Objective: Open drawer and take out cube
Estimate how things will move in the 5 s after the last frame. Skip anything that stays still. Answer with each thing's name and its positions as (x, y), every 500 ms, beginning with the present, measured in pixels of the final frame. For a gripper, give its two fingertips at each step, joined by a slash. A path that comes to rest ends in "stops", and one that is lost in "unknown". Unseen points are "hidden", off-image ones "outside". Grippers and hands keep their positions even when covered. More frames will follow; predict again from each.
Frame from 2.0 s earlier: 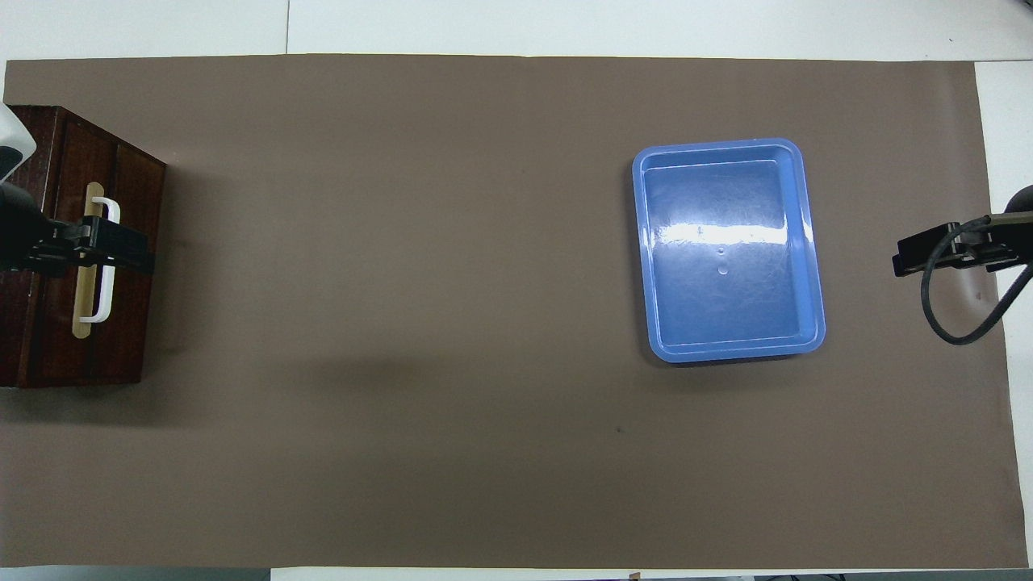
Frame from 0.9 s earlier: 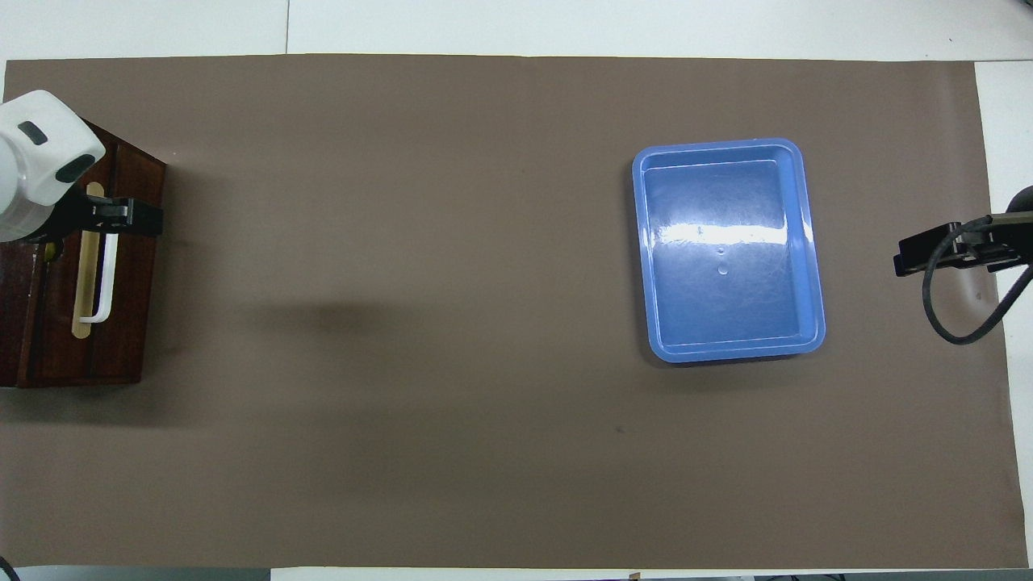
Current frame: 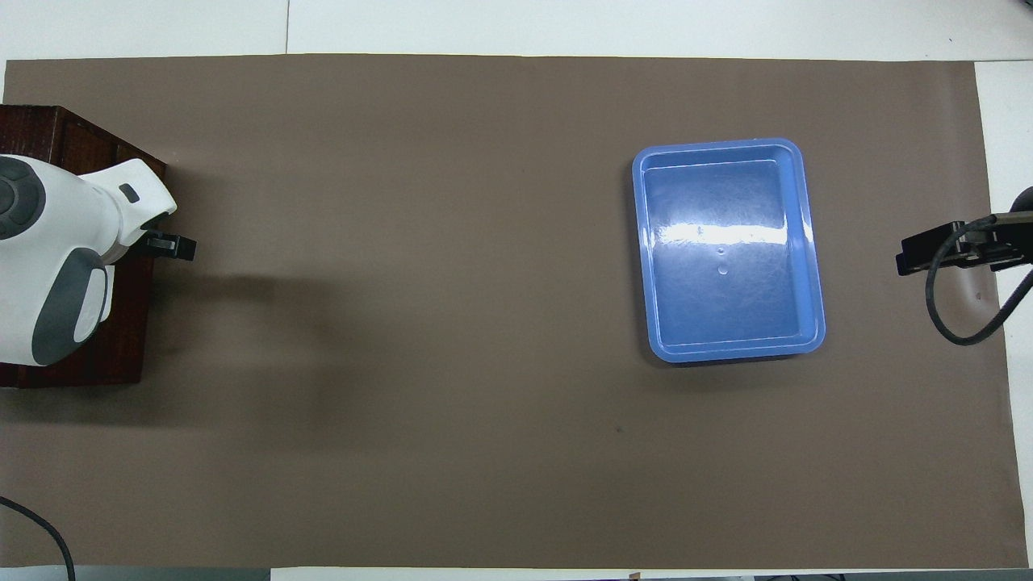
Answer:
wooden drawer with white handle: (36, 255) (85, 252) (110, 254) (119, 255) stops
yellow cube: hidden hidden hidden hidden (132, 258) (132, 258) (132, 258) (130, 261) (131, 244) (366, 280) (428, 296)
robot's left gripper: (178, 249)/(107, 237) (236, 244)/(168, 235) (274, 250)/(207, 243) (241, 217)/(164, 227) (120, 184)/(74, 245) (132, 220)/(116, 283) (125, 233)/(113, 293) (108, 241)/(100, 280) (159, 219)/(153, 261) (343, 267)/(345, 305) (411, 281)/(418, 321)
robot's right gripper: (992, 259)/(905, 263) (996, 257)/(909, 261) (996, 257)/(908, 261) (996, 256)/(908, 261) (996, 257)/(908, 261) (1001, 257)/(913, 260) (979, 263)/(894, 256) (835, 293)/(768, 253) (660, 301)/(617, 242) (570, 313)/(542, 249) (545, 321)/(524, 257)

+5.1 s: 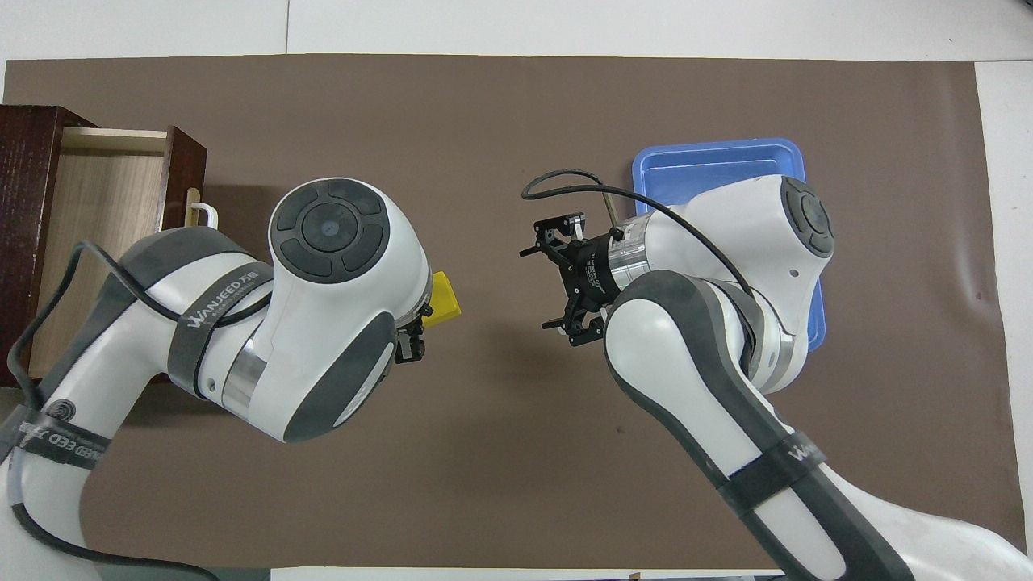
yellow cube: (436, 299) (443, 276) (442, 279) (442, 281) (443, 285) (450, 289) (450, 289) (450, 291) (449, 295) (514, 271) (657, 218)
robot's left gripper: (413, 277)/(420, 316) (412, 259)/(421, 297) (413, 266)/(422, 303) (414, 266)/(423, 303) (413, 271)/(422, 308) (419, 277)/(426, 313) (419, 277)/(427, 313) (421, 282)/(428, 318) (406, 267)/(414, 310) (325, 224)/(333, 289) (218, 205)/(212, 270)
robot's right gripper: (543, 323)/(522, 260) (520, 323)/(498, 260) (499, 312)/(475, 250) (485, 311)/(460, 251) (478, 318)/(453, 259) (463, 332)/(435, 273) (462, 331)/(436, 274) (453, 315)/(438, 279) (453, 314)/(439, 278) (480, 295)/(468, 259) (649, 234)/(642, 197)

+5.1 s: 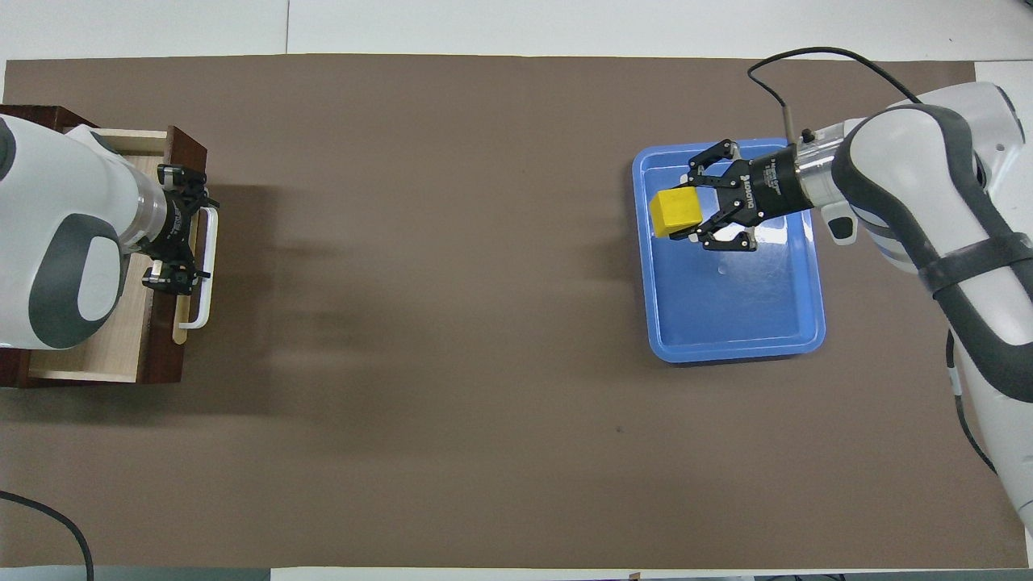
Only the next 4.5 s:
wooden drawer with white handle: (119, 255) (77, 255) (36, 255) stops
yellow cube: (676, 211) (730, 245) (747, 264) (740, 262) (733, 263) stops
robot's left gripper: (207, 204)/(200, 269) (170, 202)/(154, 265) (103, 212)/(80, 274) (179, 222)/(138, 280) (152, 262)/(75, 304) (181, 288)/(99, 303) (190, 294)/(108, 302) (181, 289)/(99, 297) (171, 287)/(88, 292) (146, 276)/(61, 282)
robot's right gripper: (667, 234)/(661, 196) (736, 269)/(731, 235) (744, 282)/(739, 249) (733, 279)/(729, 246) (727, 284)/(722, 239) (734, 275)/(728, 216) (823, 280)/(791, 216) (942, 268)/(867, 241) outside/(948, 260) (1009, 251)/(921, 259)

